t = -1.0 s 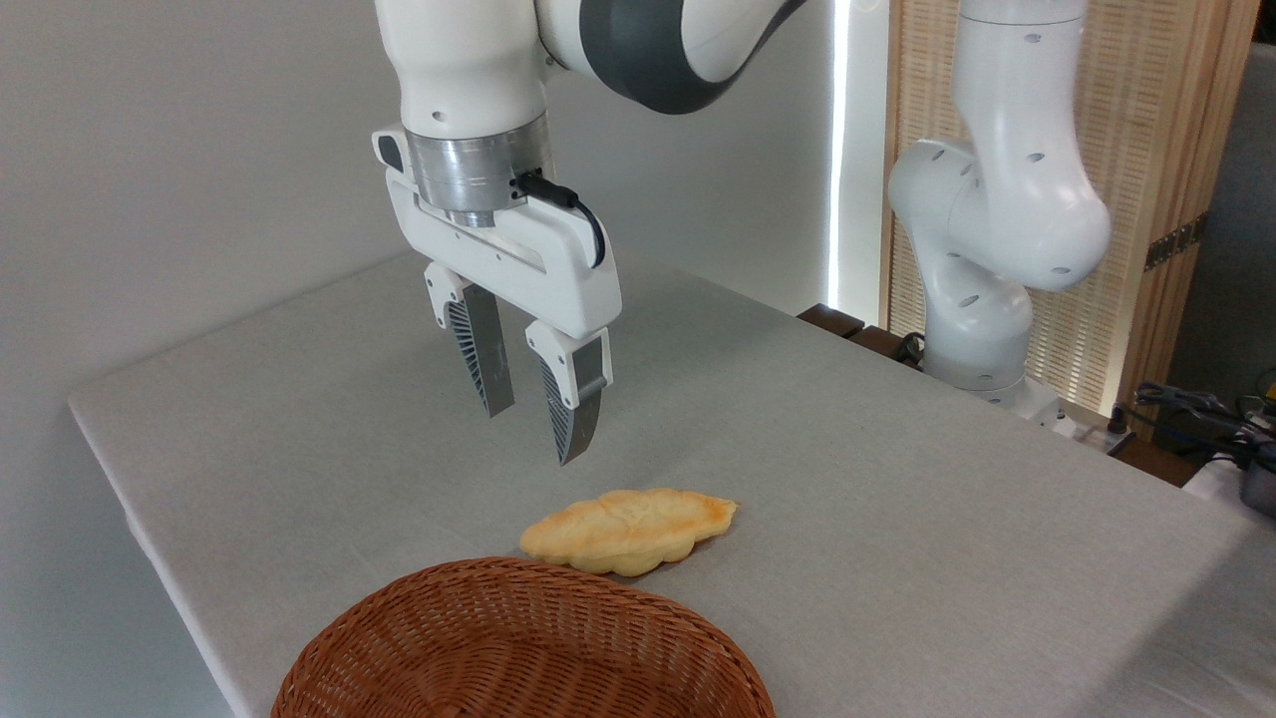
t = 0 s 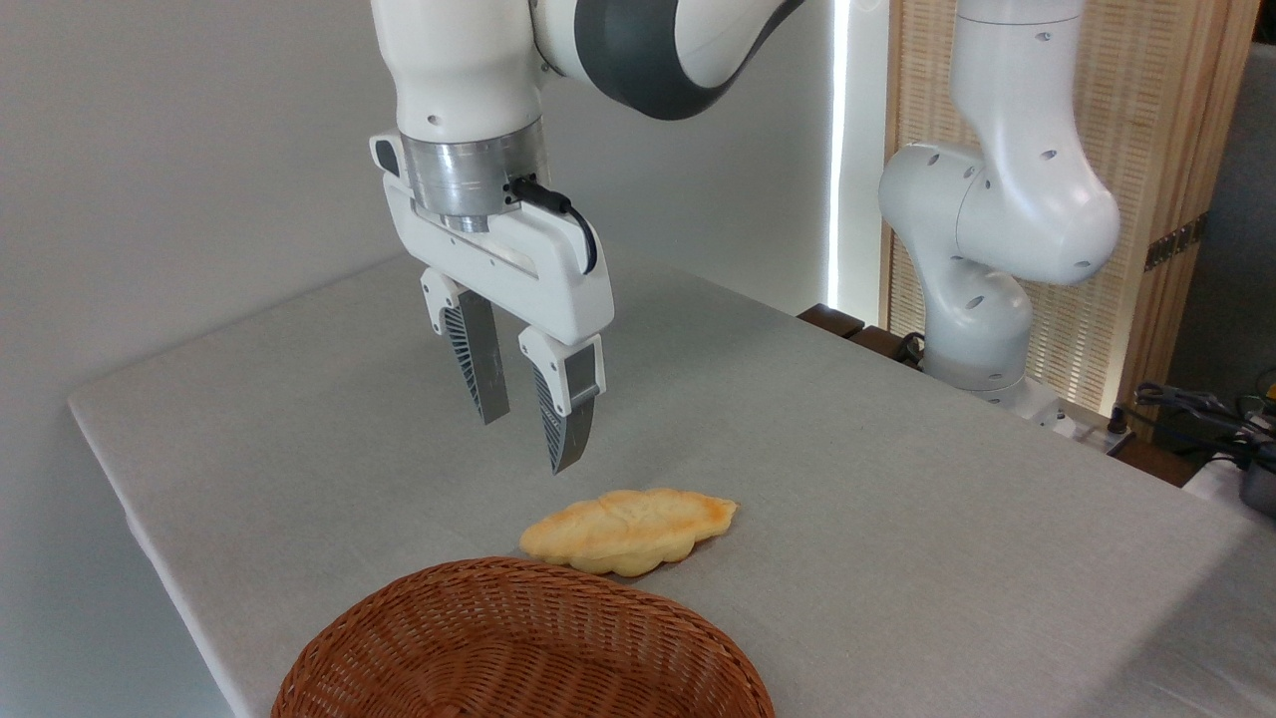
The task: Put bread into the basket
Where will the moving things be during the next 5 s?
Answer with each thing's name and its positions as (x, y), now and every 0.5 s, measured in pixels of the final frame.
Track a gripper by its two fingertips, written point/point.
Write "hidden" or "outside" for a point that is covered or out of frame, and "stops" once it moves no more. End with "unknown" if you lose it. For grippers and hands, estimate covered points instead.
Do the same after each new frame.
golden bread pastry: (628, 531) (628, 531) (627, 531) (626, 530) (626, 529) (626, 529) (617, 490) (570, 442) (503, 467) (487, 573) (506, 671)
white gripper with gray fingers: (486, 425)/(554, 475) (580, 445)/(634, 507) (602, 490)/(644, 548) (612, 512)/(646, 564) (615, 517)/(642, 562) (618, 522)/(639, 561) (607, 476)/(627, 513) (561, 424)/(583, 459) (498, 442)/(524, 485) (469, 476)/(499, 534) (465, 458)/(512, 528)

